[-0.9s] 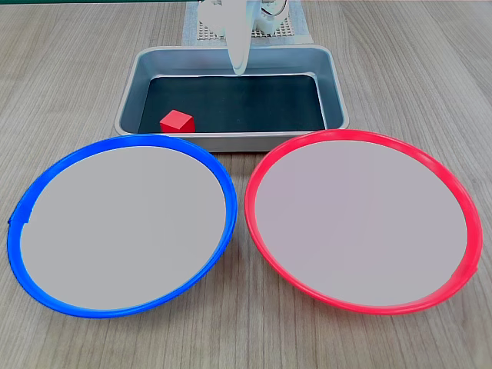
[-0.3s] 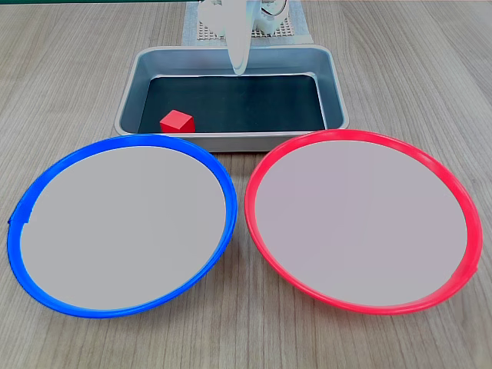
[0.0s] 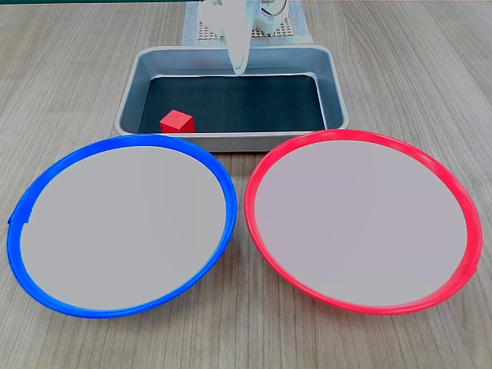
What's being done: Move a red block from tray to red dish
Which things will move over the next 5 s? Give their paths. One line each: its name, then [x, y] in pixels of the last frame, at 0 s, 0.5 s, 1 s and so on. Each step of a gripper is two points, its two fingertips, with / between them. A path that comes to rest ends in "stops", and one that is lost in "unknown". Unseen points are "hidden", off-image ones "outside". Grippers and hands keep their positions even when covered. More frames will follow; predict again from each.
red block: [178, 125] [178, 125] [178, 125] [177, 125] [193, 105] [233, 53] [272, 102] [311, 177] [350, 252] stops
white robot gripper: [238, 73]/[241, 73] [238, 73]/[241, 73] [176, 58]/[178, 56] [168, 96]/[189, 103] [179, 99]/[211, 109] [219, 49]/[248, 55] [237, 61]/[258, 65] [250, 89]/[261, 91] [262, 118]/[264, 118] [257, 100]/[259, 100] [252, 83]/[254, 83]

